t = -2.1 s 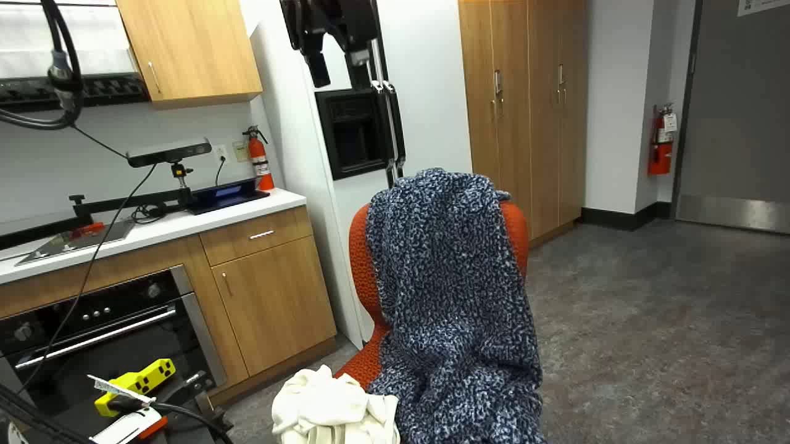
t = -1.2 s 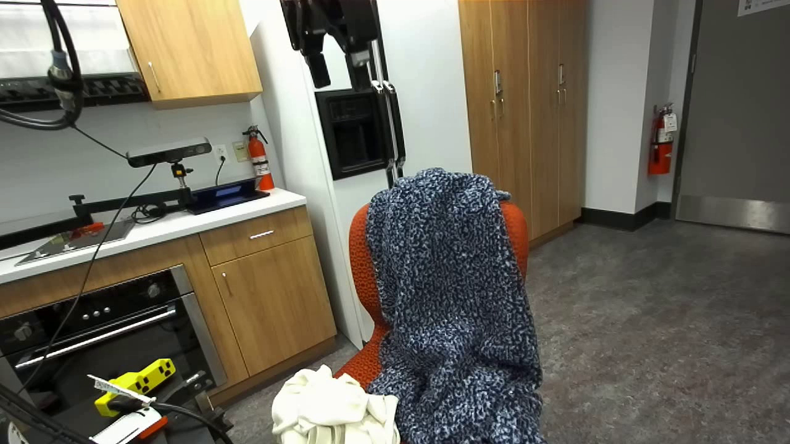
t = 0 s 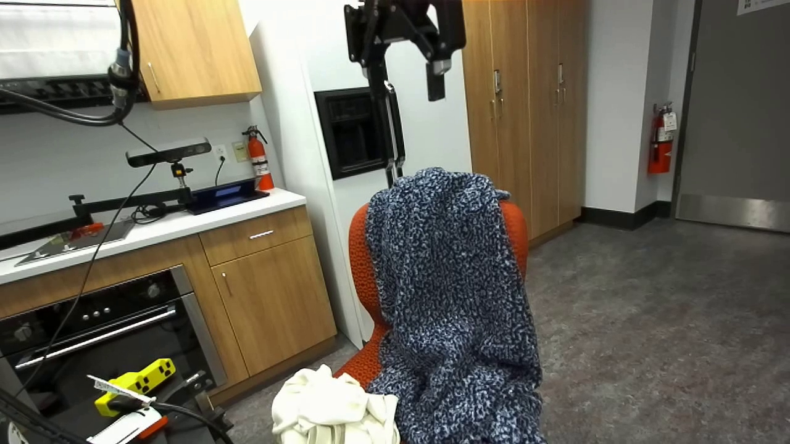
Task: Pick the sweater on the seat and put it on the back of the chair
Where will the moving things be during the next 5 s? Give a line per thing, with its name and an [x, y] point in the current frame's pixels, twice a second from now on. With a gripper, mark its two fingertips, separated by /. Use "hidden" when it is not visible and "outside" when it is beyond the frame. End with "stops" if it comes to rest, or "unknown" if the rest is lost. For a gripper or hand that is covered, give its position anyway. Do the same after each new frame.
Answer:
gripper: [436, 99]/[382, 101] [444, 111]/[389, 111] [380, 234]/[337, 216] [311, 308]/[272, 281] [314, 309]/[274, 283] [313, 320]/[276, 296] [304, 334]/[268, 310] [330, 342]/[290, 327] [346, 363]/[306, 358] [347, 386]/[308, 380] [341, 397]/[306, 388]

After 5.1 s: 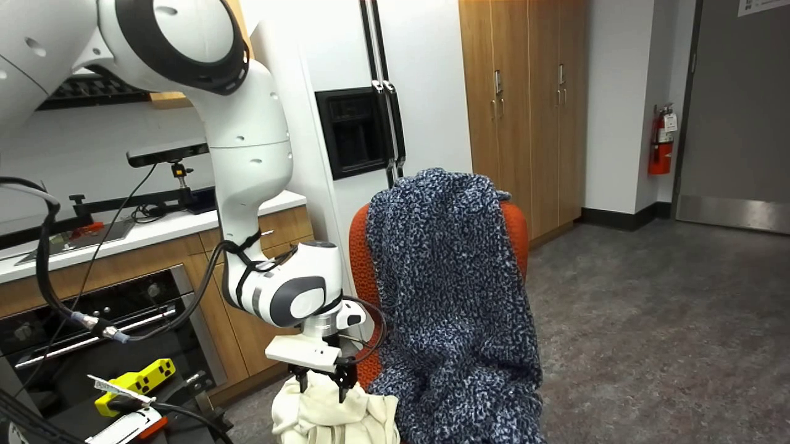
cream sweater: [334, 413] [334, 415] [335, 416] [336, 413] [335, 393] [339, 353] [348, 317] [359, 285] [366, 269] [369, 268] [373, 267]
gripper: [341, 398]/[305, 390] [337, 418]/[303, 407] [339, 424]/[321, 418] [342, 394]/[337, 393] [328, 332]/[323, 331] [330, 236]/[325, 236] [345, 142]/[340, 143] [366, 84]/[362, 86] [377, 48]/[373, 50] [387, 23]/[383, 26] [381, 42]/[377, 44]

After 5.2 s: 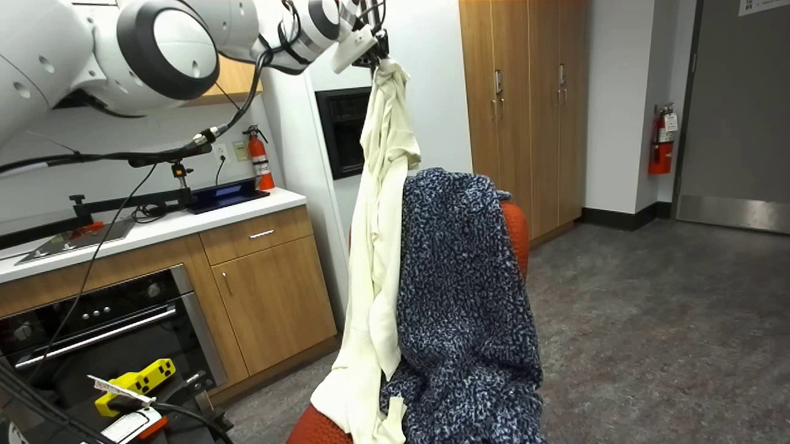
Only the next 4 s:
cream sweater: [374, 266] [371, 287] [368, 309] [367, 317] stops
gripper: [390, 63]/[387, 65] [423, 114]/[420, 116] [433, 113]/[419, 125] [425, 103]/[404, 122] [417, 94]/[395, 115] [436, 67]/[411, 92] [442, 57]/[411, 77] [450, 68]/[417, 82] [454, 71]/[419, 83]

